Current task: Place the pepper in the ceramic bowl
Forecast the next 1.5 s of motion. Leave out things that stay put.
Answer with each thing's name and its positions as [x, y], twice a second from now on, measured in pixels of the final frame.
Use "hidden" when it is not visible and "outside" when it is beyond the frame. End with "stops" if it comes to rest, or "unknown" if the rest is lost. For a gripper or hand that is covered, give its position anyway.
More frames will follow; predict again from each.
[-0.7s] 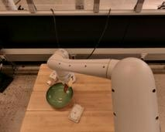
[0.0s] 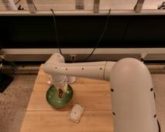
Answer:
dark red pepper: [61, 93] [60, 96] [60, 96] [61, 97]

